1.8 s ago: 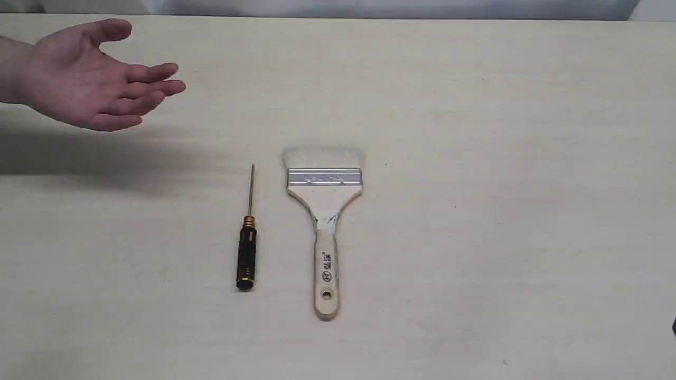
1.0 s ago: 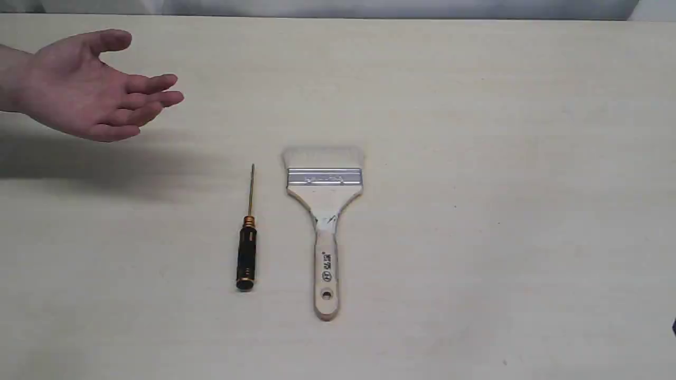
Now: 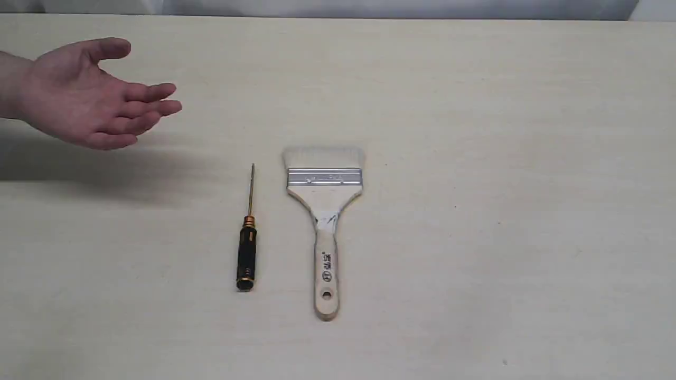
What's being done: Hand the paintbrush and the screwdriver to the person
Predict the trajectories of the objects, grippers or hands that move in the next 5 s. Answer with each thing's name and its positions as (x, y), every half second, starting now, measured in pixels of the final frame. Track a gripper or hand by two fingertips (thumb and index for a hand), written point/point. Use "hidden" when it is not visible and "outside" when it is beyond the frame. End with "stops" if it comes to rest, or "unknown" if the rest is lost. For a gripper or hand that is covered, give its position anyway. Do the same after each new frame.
wide paintbrush with wooden handle: (325, 231) (325, 231) (325, 231) (325, 231) (325, 231) (325, 231) (325, 231) (325, 231) (307, 207) (277, 165) (247, 124)
robot's right gripper: outside outside outside outside outside (366, 99)/(424, 77) (302, 175)/(355, 161) (305, 251)/(353, 239) (305, 230)/(329, 224) (304, 224)/(327, 217) (258, 164)/(285, 152)

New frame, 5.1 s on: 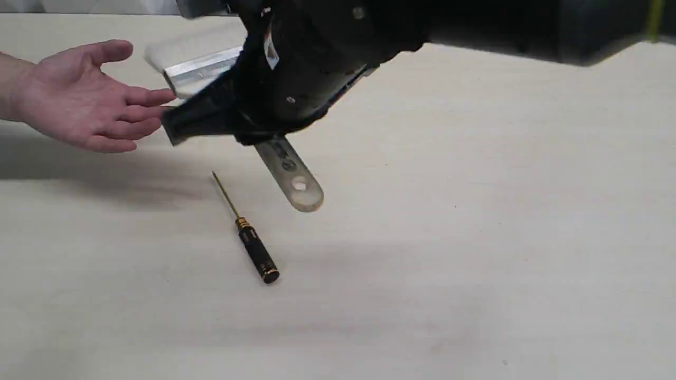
wide paintbrush with wooden handle: (241, 116) (132, 90) (90, 99) hidden hidden hidden hidden hidden hidden hidden hidden
black and gold screwdriver: (245, 228) (245, 228) (245, 228) (245, 228) (245, 228) (245, 228) (245, 228) (243, 228) (208, 186) (137, 97) (111, 90)
person's hand: (130, 49)/(174, 95) (126, 49)/(179, 94) (110, 59)/(178, 113) outside outside (2, 44)/(41, 84) (93, 30)/(131, 76) (163, 26)/(200, 76) (171, 35)/(212, 89) (169, 48)/(217, 104) (148, 61)/(204, 130)
robot's right gripper: (241, 140)/(271, 128) (70, 39)/(107, 32) (93, 131)/(140, 114) (114, 30)/(180, 15) (222, 85)/(284, 62) (216, 165)/(265, 139) (209, 234)/(253, 206) (222, 272)/(265, 243) (230, 267)/(246, 257) (185, 193)/(204, 182) (92, 95)/(114, 85)

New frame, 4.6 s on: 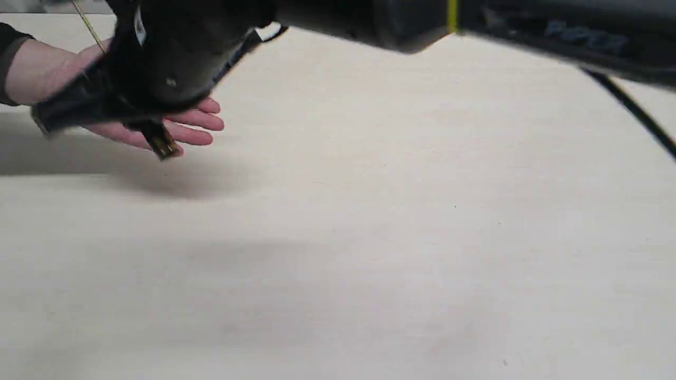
black and gold screwdriver: (122, 79) (108, 93) (113, 109) hidden hidden hidden hidden hidden hidden hidden hidden
person's hand: (169, 51)/(219, 107) (143, 63)/(201, 136) (125, 76)/(187, 161) outside outside outside outside outside outside outside outside
robot's right gripper: (142, 141)/(164, 131) (107, 121)/(127, 111) (109, 125)/(148, 105) (165, 61)/(170, 58) (319, 149)/(323, 145) (430, 209)/(434, 205) (603, 133)/(608, 130) outside outside outside outside

